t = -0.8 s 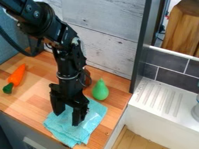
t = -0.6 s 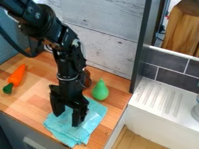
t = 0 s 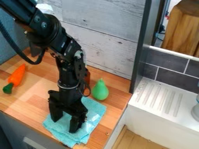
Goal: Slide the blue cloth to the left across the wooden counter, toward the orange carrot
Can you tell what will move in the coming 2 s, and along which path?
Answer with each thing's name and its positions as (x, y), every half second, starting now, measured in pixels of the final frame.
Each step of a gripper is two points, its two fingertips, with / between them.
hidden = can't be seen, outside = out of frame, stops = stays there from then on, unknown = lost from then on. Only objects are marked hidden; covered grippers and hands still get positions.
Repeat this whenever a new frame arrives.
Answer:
blue cloth: (75, 119) (65, 109) (52, 102) (38, 100) (33, 101)
black robot gripper: (56, 121)/(73, 132) (46, 111)/(64, 122) (34, 104)/(52, 114) (20, 100)/(38, 111) (19, 89)/(37, 99)

